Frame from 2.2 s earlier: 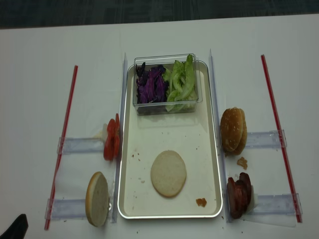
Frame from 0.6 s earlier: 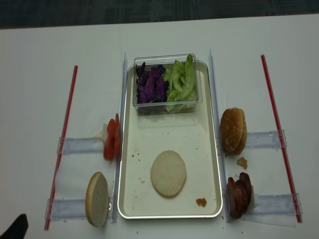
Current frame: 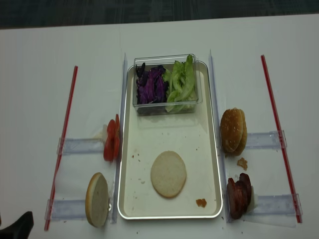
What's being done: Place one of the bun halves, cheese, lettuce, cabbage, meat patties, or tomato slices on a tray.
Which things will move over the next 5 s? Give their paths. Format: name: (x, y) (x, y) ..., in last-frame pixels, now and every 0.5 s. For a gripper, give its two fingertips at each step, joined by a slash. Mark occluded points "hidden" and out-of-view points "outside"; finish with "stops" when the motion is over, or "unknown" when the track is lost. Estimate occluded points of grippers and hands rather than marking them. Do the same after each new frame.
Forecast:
robot's left gripper: outside outside/(7, 216) outside/(14, 189) outside/(21, 151) (7, 121)/(34, 121) (16, 103)/(41, 103) (53, 107)/(77, 108) (102, 119)/(123, 121) (105, 120)/(125, 121) (108, 130)/(125, 131) (108, 133)/(124, 135)

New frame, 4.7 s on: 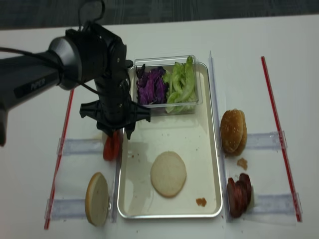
red tomato slice: (117, 136) (117, 136) (115, 137) (115, 137) (114, 137) (113, 137) (111, 135) (112, 136) (118, 149) (123, 161) (129, 170)
robot's left gripper: (108, 133)/(125, 134) (109, 133)/(121, 134) (106, 132)/(114, 133) (107, 133)/(109, 133) (107, 134)/(108, 134) (106, 133)/(107, 133) (105, 126)/(106, 126) (107, 124)/(108, 124) (105, 132)/(105, 132) (114, 150)/(115, 150) (128, 163)/(128, 163)

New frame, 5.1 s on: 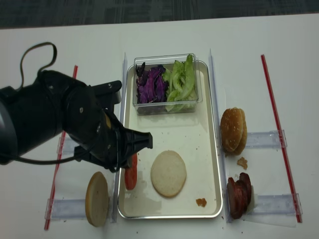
red tomato slice: (131, 168) (151, 165) (173, 167) (179, 170) (173, 175) (175, 172) (175, 172) (174, 173) (170, 173) (167, 174) (163, 174)
robot's left gripper: (130, 162)/(131, 162) (157, 160)/(157, 160) (188, 164)/(189, 164) (193, 166)/(193, 166) (186, 171)/(186, 171) (188, 168)/(189, 168) (189, 168)/(189, 168) (187, 169)/(191, 168) (180, 171)/(194, 169) (166, 169)/(182, 167) (163, 170)/(178, 170)

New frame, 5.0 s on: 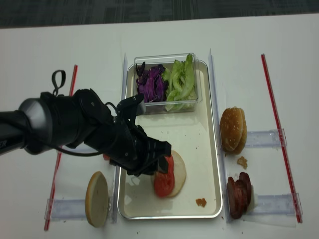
robot's left gripper: (163, 171)/(178, 170) (154, 171)/(170, 172) (145, 159)/(161, 164) (127, 145)/(143, 150) (93, 130)/(109, 135) (60, 120)/(77, 123) (37, 115)/(54, 118) (18, 134)/(38, 137) (2, 171)/(23, 174) outside/(20, 214) outside/(17, 207)

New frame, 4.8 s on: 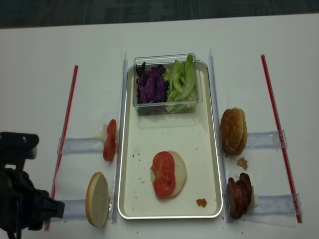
robot's left gripper: outside/(19, 212) outside/(12, 197) outside/(5, 188) outside outside outside outside outside stops

